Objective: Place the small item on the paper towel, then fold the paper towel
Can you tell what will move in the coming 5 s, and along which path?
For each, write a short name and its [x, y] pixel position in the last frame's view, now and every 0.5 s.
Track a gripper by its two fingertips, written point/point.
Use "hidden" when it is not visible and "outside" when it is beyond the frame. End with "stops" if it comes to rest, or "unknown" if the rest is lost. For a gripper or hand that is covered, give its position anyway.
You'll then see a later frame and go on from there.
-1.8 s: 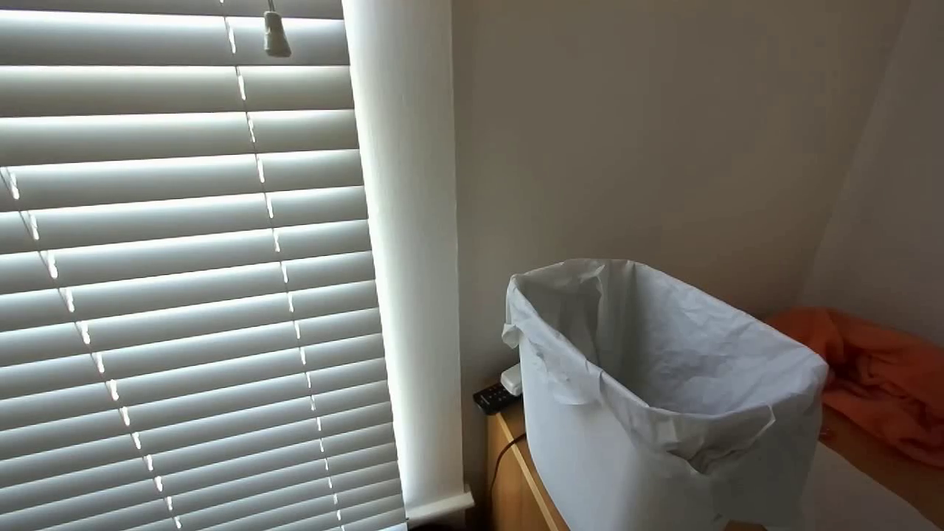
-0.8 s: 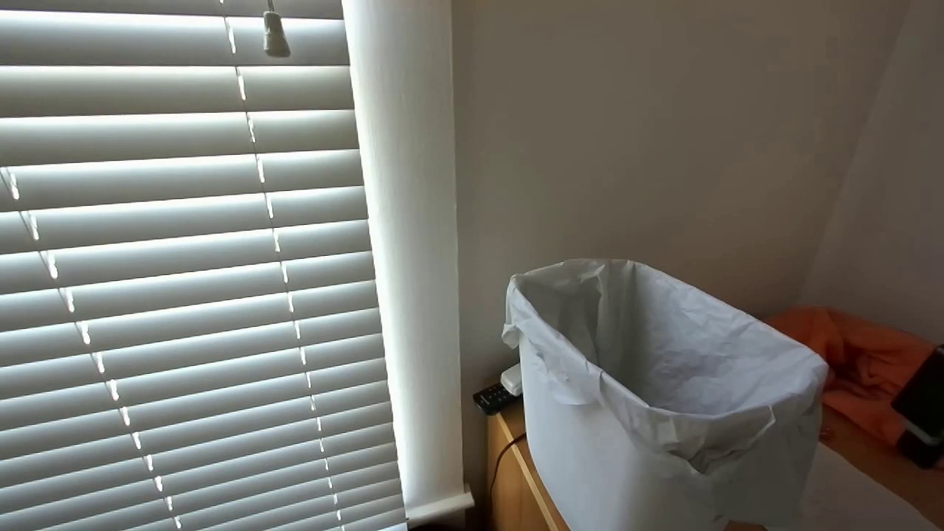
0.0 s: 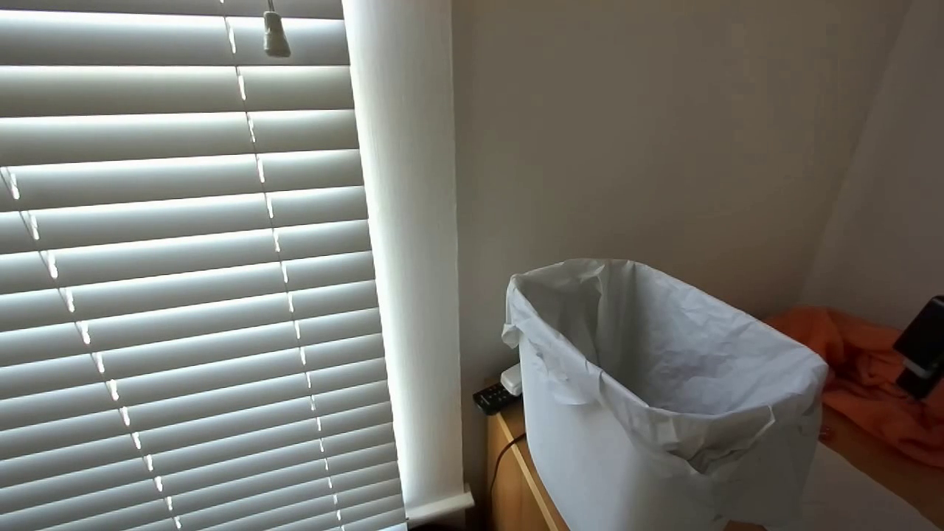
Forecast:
black robot gripper: [909, 392]/[943, 420] [922, 373]/[943, 405] [899, 419]/[943, 451] [878, 431]/[943, 462] [857, 437]/[941, 468] [834, 440]/[931, 470] [823, 440]/[915, 465] [816, 440]/[904, 462] [814, 438]/[900, 460] [808, 434]/[883, 451] [810, 434]/[862, 448]

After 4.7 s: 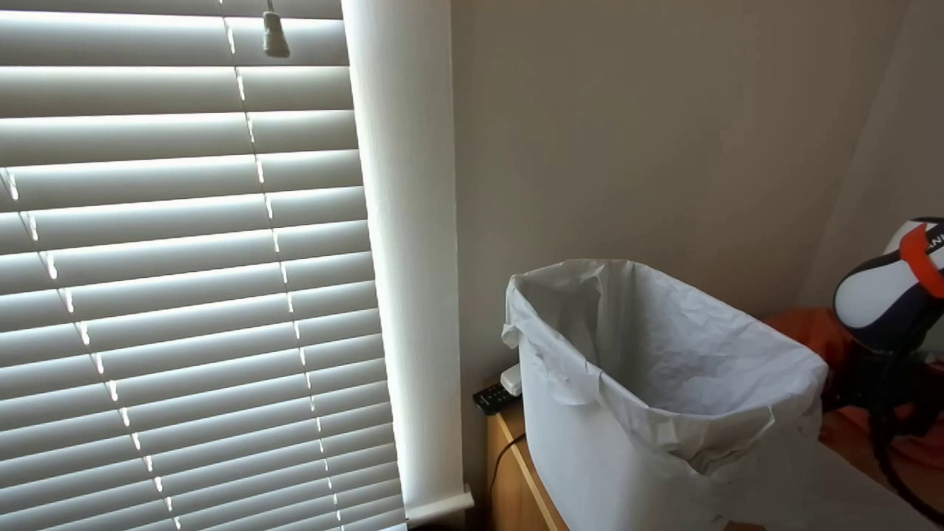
small red block: hidden hidden hidden [830, 426] [829, 438] [831, 464] [829, 487] [828, 498] stops
black robot gripper: [807, 434]/[876, 450] [812, 434]/[850, 446] [822, 435]/[844, 445] [823, 429]/[842, 436] [820, 440]/[836, 447] [820, 468]/[843, 476] [815, 485]/[846, 496] [810, 471]/[858, 485] [802, 438]/[858, 449] [794, 428]/[842, 436] [788, 434]/[823, 441]

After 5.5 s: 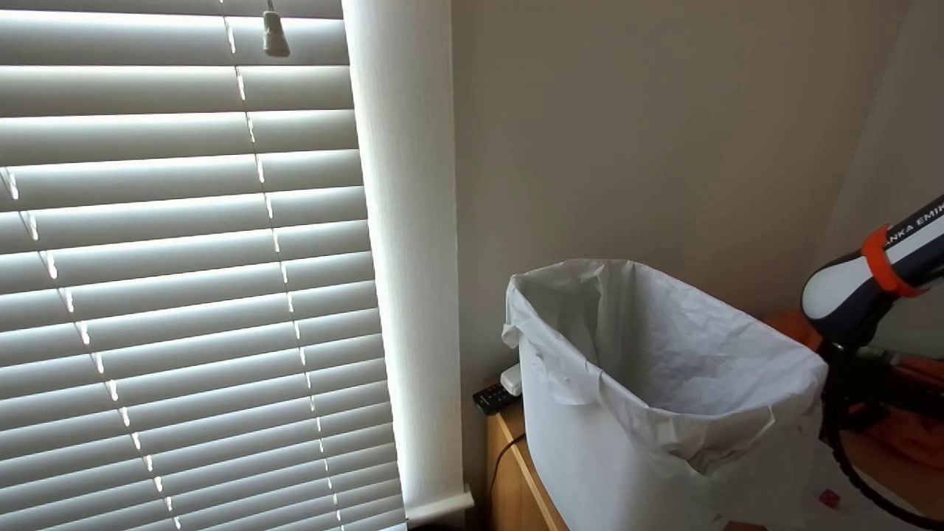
small red block: [829, 499] [827, 491] [822, 463] [821, 461] [820, 459] hidden hidden hidden hidden hidden hidden
white paper towel: [829, 499] [827, 491] [826, 472] [828, 475] [830, 478] [830, 490] [833, 498] stops
black robot gripper: [782, 440]/[802, 445] [787, 425]/[800, 431] [797, 386]/[810, 392] [804, 403]/[818, 407] [811, 419]/[826, 422] [836, 467]/[848, 472] [849, 500]/[861, 506] [861, 520]/[872, 524] [847, 518]/[883, 521] [826, 450]/[895, 456] [840, 408]/[915, 419]

